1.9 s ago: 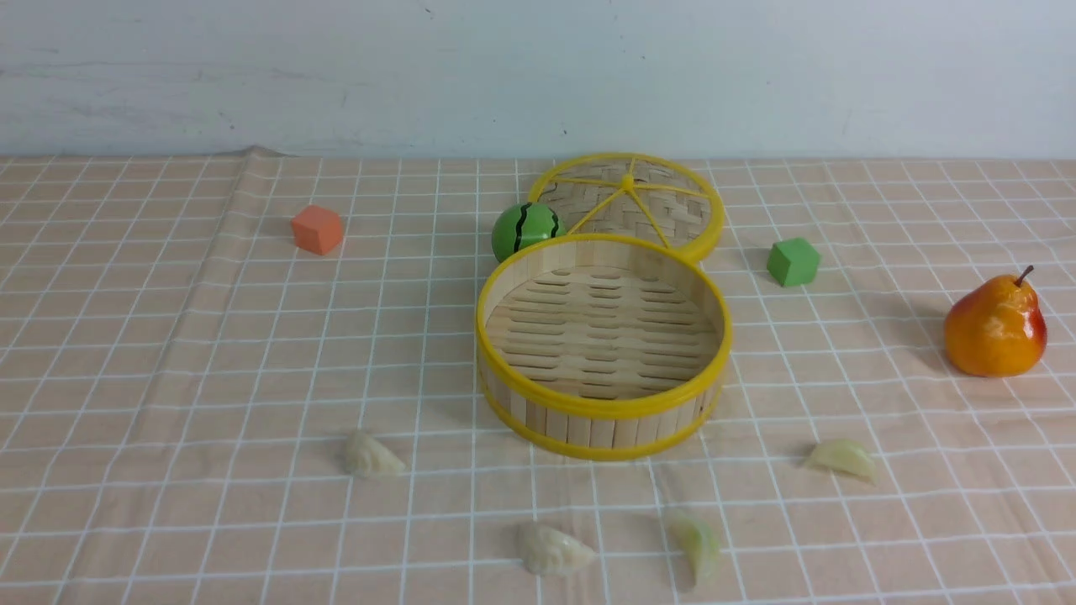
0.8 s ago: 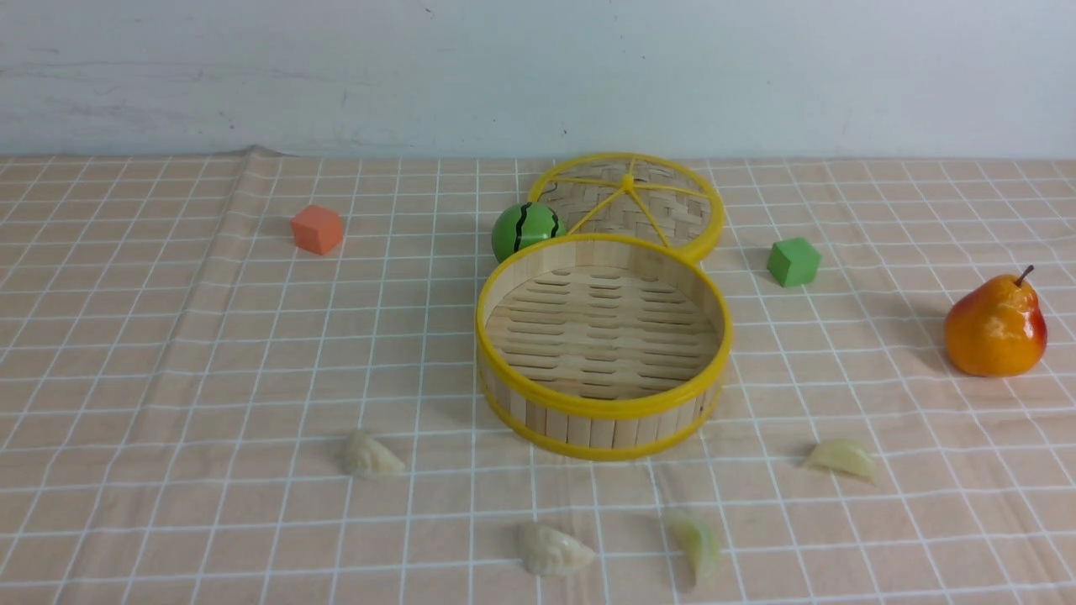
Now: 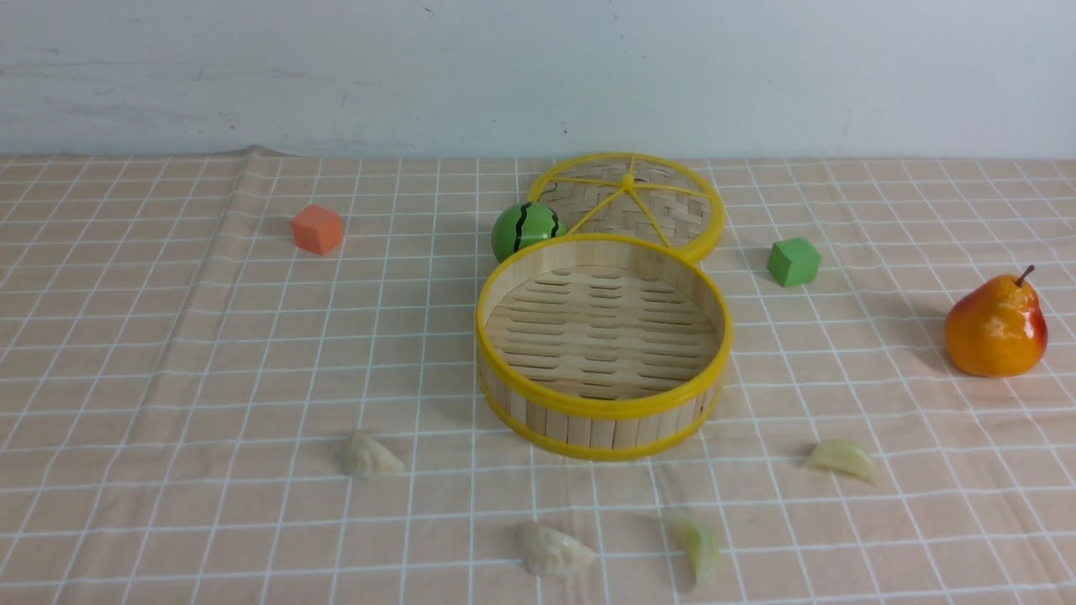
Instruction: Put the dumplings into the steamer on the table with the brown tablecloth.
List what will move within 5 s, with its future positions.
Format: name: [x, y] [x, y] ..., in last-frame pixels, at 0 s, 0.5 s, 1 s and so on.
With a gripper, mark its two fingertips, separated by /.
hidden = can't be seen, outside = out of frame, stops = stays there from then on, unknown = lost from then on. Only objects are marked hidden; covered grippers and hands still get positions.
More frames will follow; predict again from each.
white dumpling: [373, 455] [373, 455] [373, 455] [373, 455] [373, 455] [452, 382] [532, 308] [562, 295] [560, 321] hidden [560, 326]
robot's left gripper: outside outside/[54, 600] [16, 535]/[20, 531] [89, 523]/[90, 523] [306, 456]/[385, 440] [354, 465]/[399, 448] [478, 279]/[510, 277] [542, 310]/[569, 314] [503, 271]/[578, 276] [444, 319]/[536, 353] [514, 523]/[595, 546]
robot's right gripper: outside outside outside [910, 559]/[910, 559] [916, 603]/[917, 603] [925, 603]/[927, 602] outside/[922, 603] outside outside outside outside

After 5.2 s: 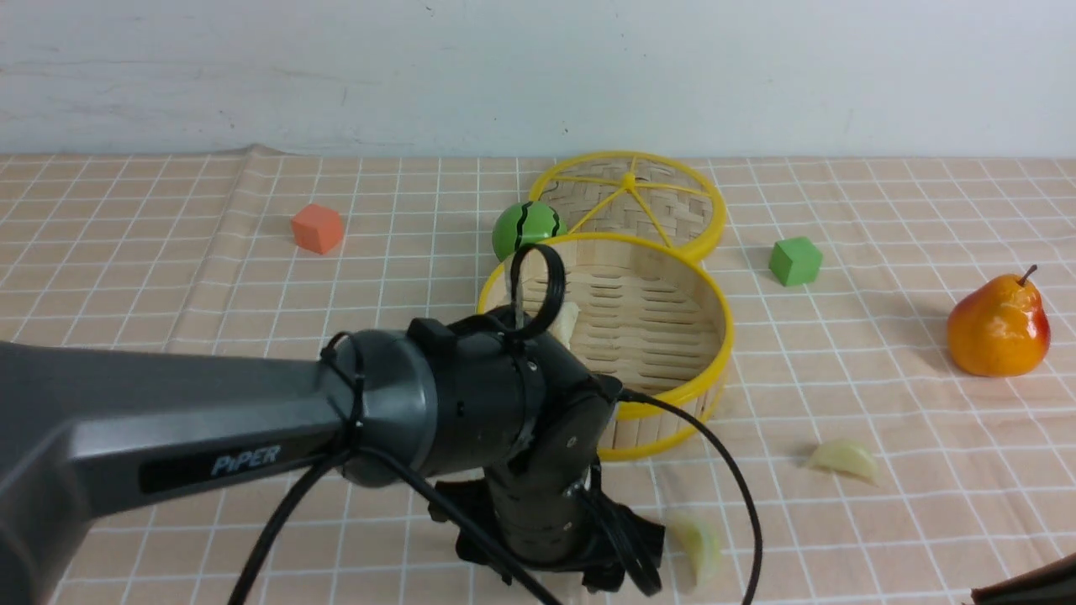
white dumpling: hidden hidden hidden hidden hidden [595, 496] [595, 496] [595, 496] [595, 496] [595, 496] [586, 467]
robot's left gripper: [515, 561]/[592, 579] [532, 564]/[575, 570] [498, 491]/[572, 537] [535, 508]/[578, 556] [559, 500]/[598, 532] [595, 303]/[595, 303] [579, 296]/[602, 305] [525, 396]/[578, 422] [567, 488]/[621, 492] [572, 497]/[622, 498] [555, 509]/[588, 513]

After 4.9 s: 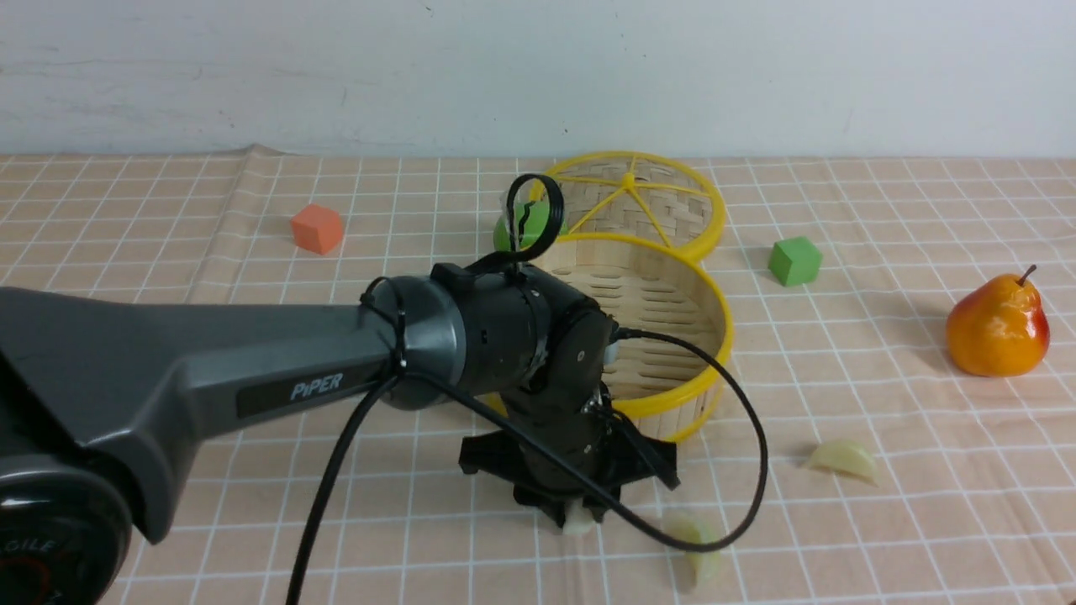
white dumpling: [582, 508] [594, 387] hidden [600, 331] stops
pale green dumpling: [696, 546] [696, 546] [696, 546] [696, 546] [697, 547] [701, 539] [689, 483] [640, 434] [590, 386] [573, 370] [573, 370]
robot's left gripper: [570, 510]/[601, 511] [600, 308]/[633, 313] [592, 329]/[621, 335] [578, 174]/[641, 178] outside outside outside outside outside outside outside
robot's right gripper: outside outside outside outside/[969, 598] [761, 529]/[803, 502] [654, 548]/[699, 519] [648, 412]/[670, 397] [555, 343]/[575, 330] [550, 343]/[604, 311] [808, 346]/[858, 313] [819, 472]/[854, 433]

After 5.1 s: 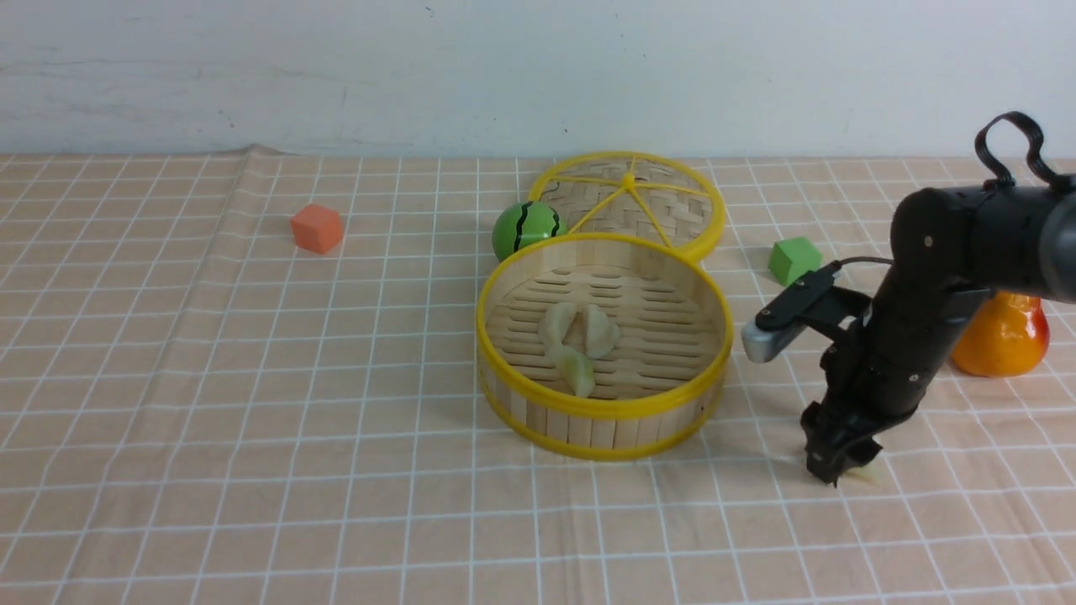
pale green dumpling: [847, 462] [827, 366] [670, 304] [657, 331] stops
robot's left gripper: outside outside outside outside [7, 585]/[8, 586] [12, 586]/[14, 588] stops
robot's right gripper: [817, 472]/[849, 435] [796, 374]/[816, 355] [641, 314]/[665, 301] [632, 300]/[684, 275] [727, 74]/[729, 74] [923, 107]/[923, 107] outside outside outside outside outside

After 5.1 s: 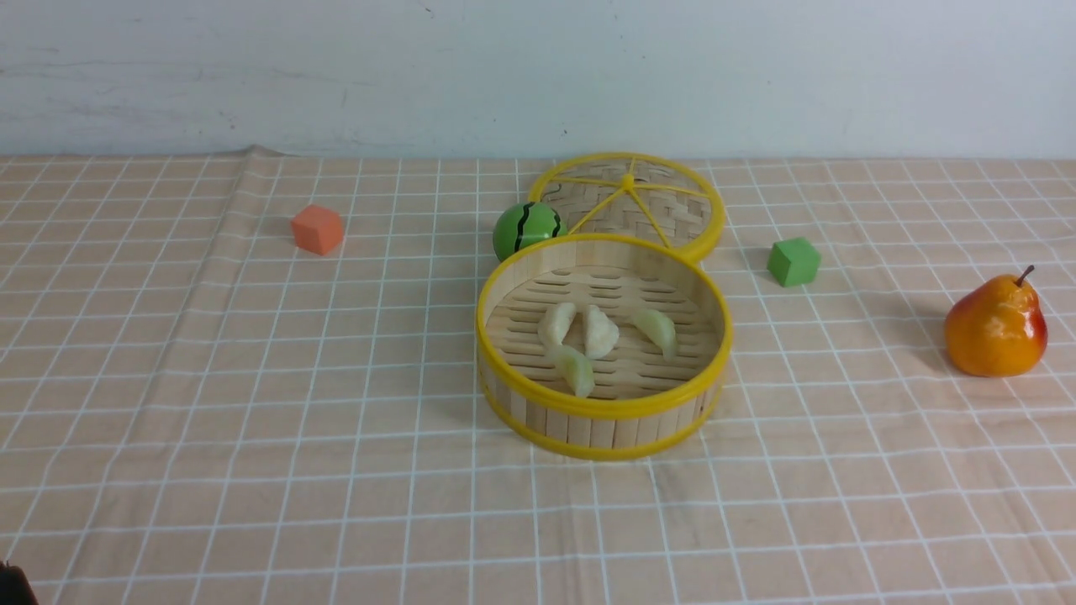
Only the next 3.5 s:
robot's left gripper: [8, 584]/[17, 589] [20, 590]/[31, 595] outside outside stops

